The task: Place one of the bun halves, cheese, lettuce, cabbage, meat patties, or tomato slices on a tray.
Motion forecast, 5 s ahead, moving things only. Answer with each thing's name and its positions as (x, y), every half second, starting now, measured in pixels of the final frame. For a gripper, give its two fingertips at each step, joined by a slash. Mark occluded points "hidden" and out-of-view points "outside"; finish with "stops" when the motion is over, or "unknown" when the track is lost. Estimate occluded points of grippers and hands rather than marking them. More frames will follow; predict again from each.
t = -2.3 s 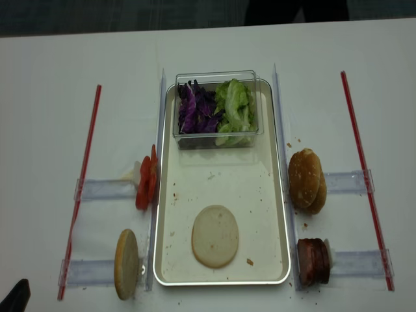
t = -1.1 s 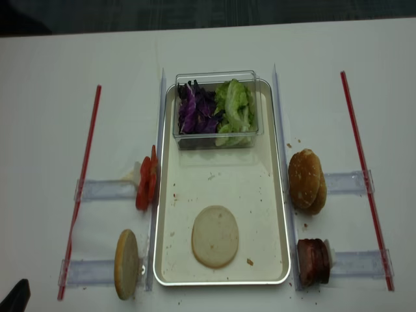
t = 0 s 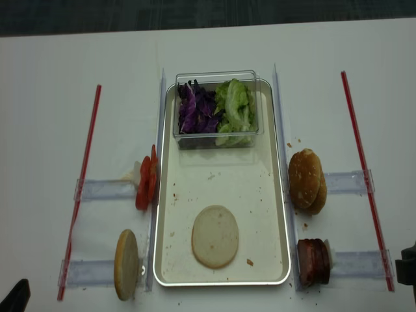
right black gripper: outside (398, 246)/(415, 245) (391, 217)/(415, 214) (377, 164)/(408, 160) (362, 117)/(391, 114) (347, 84)/(374, 81) (336, 69)/(361, 66) (326, 68)/(350, 65) (300, 74)/(324, 70) (269, 89)/(292, 82) (251, 99)/(272, 90)

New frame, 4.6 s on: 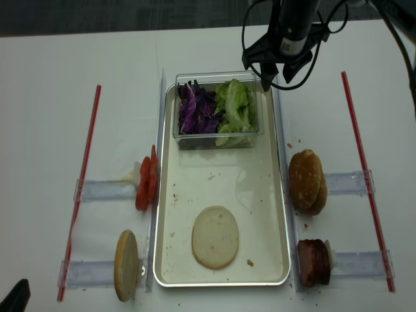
green lettuce leaf: (235, 104) (235, 104) (235, 104) (235, 104) (235, 105) (235, 106) (234, 101) (233, 88) (235, 91) (240, 117) (242, 148)
right black gripper: (266, 91)/(288, 83) (249, 100)/(270, 91) (231, 104)/(252, 95) (224, 113)/(244, 104) (227, 118)/(242, 112) (231, 115)/(239, 113) (233, 108)/(236, 107) (230, 93)/(234, 92) (232, 95)/(236, 94) (240, 123)/(243, 122) (241, 155)/(245, 153)

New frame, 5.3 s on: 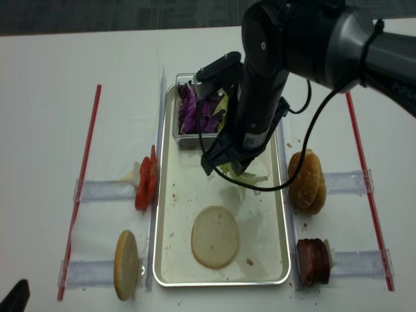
green lettuce leaf: (241, 170) (242, 200) (239, 210) (221, 221) (217, 234) (216, 233) (216, 232) (216, 230) (216, 229) stops
right black gripper: (237, 175)/(240, 174) (238, 204)/(242, 202) (236, 215)/(240, 213) (219, 230)/(223, 229) (215, 241)/(219, 239) (214, 240)/(218, 238) (211, 241)/(220, 234) (208, 242)/(223, 230) (205, 244)/(226, 225) (197, 230)/(222, 207) (206, 206)/(230, 183)

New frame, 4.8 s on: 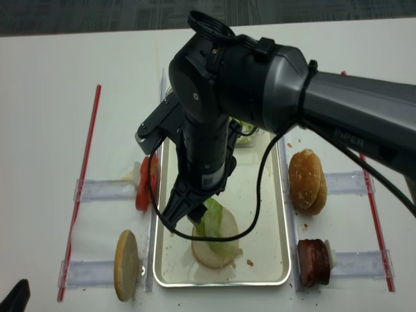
right black gripper: (196, 224)/(220, 199) (228, 170)/(252, 151) (275, 142)/(301, 129) (322, 113)/(350, 108) (360, 99)/(390, 100) (370, 135)/(401, 135) (380, 170)/(413, 170) (390, 232)/(415, 232) (395, 263)/(415, 263) outside outside

